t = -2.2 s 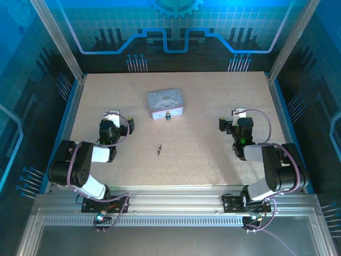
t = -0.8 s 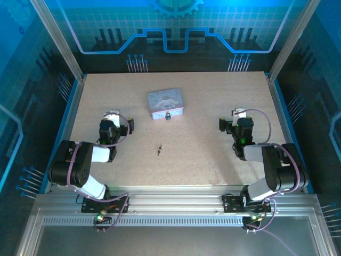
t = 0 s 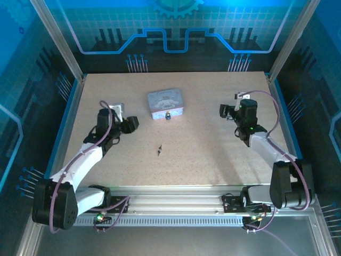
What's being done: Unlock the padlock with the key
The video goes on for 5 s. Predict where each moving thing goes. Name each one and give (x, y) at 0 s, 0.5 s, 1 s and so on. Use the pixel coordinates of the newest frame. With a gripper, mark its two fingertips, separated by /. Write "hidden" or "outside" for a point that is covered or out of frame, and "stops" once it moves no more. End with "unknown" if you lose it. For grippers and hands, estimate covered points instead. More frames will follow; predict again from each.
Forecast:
robot's left gripper: (127, 121)/(136, 119) (149, 146)/(153, 145) (155, 152)/(158, 151) (155, 151)/(159, 150) (158, 146)/(162, 145) (158, 145)/(162, 144) (158, 146)/(162, 145) (158, 147)/(162, 146) (158, 148)/(162, 146) stops
robot's right gripper: (224, 106)/(241, 107) (185, 143)/(195, 140) (182, 153)/(189, 151) (180, 154)/(187, 152) stops

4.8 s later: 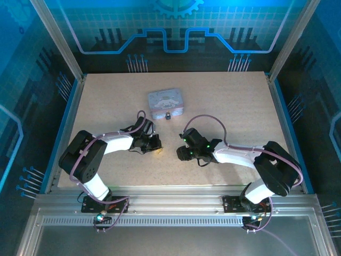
robot's left gripper: (160, 147)/(160, 147) (161, 148)/(161, 148) (161, 147)/(161, 147) (147, 146)/(147, 146) (140, 149)/(141, 149) (140, 150)/(141, 149) (139, 150)/(140, 150) (136, 149)/(138, 148) (138, 147)/(141, 146) (140, 145)/(143, 143) (144, 141)/(147, 138)
robot's right gripper: (180, 153)/(187, 151) (179, 153)/(185, 151) (178, 151)/(183, 149) (163, 144)/(169, 142) (163, 146)/(169, 144) (162, 149)/(167, 147) (161, 150)/(163, 149) (163, 150)/(163, 150) (163, 148)/(163, 148) (160, 146)/(160, 146) (157, 141)/(157, 141)

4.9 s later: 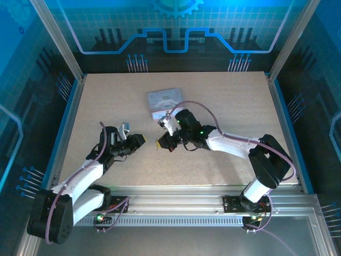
small metal keys on a ring: (158, 146) (157, 143) (157, 144) (156, 145) (156, 145) (154, 143) (154, 138) (157, 136) (161, 138) stops
robot's left gripper: (143, 141)/(146, 139) (149, 137)/(151, 133) (152, 138)/(154, 134) (156, 138)/(157, 134) (157, 136)/(157, 136) (154, 136)/(154, 136) (154, 130)/(154, 130) (159, 126)/(159, 126) (165, 130)/(165, 130) (164, 127)/(165, 131) (159, 132)/(160, 135)
robot's right gripper: (157, 143)/(157, 143) (157, 140)/(157, 140) (156, 143)/(156, 143) (155, 143)/(155, 143) (155, 143)/(155, 143) (155, 143)/(155, 143) (157, 145)/(160, 140) (163, 140)/(165, 135) (160, 140)/(161, 138) (160, 139)/(160, 139) (162, 136)/(162, 136)

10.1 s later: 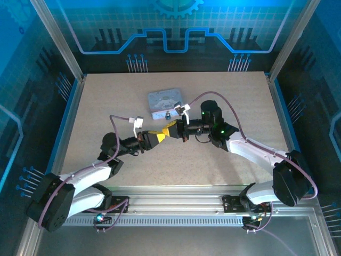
small metal keys on a ring: (164, 134) (164, 133) (163, 132) (163, 131) (163, 131) (161, 132) (156, 137) (151, 141) stops
robot's left gripper: (164, 134)/(164, 135) (163, 134)/(163, 134) (162, 133)/(163, 134) (162, 133)/(162, 134) (162, 133)/(162, 133) (161, 135)/(161, 135) (154, 141)/(154, 141) (150, 143)/(150, 143) stops
robot's right gripper: (164, 130)/(164, 130) (163, 129)/(163, 129) (163, 127)/(163, 127) (163, 126)/(163, 126) (162, 126)/(162, 126) (163, 130)/(165, 126) (168, 122)/(176, 119) (165, 123)/(175, 121) (164, 118)/(173, 116) (163, 116)/(172, 115) (166, 117)/(169, 116)

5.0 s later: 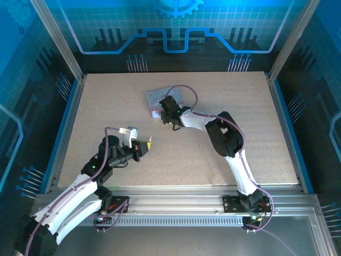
small metal keys on a ring: (151, 141) (151, 143) (151, 150) (155, 149) (158, 147) (159, 145) stops
light blue tin box: (165, 102) (167, 111) (165, 119) (162, 122) (159, 124) stops
robot's left gripper: (150, 143)/(150, 143) (149, 146)/(149, 146) (151, 152)/(151, 152) (153, 149)/(153, 149) (157, 148)/(157, 148) (158, 146)/(158, 146) stops
robot's right gripper: (166, 117)/(169, 116) (168, 127)/(171, 126) (163, 136)/(166, 135) (160, 137)/(162, 137) stops

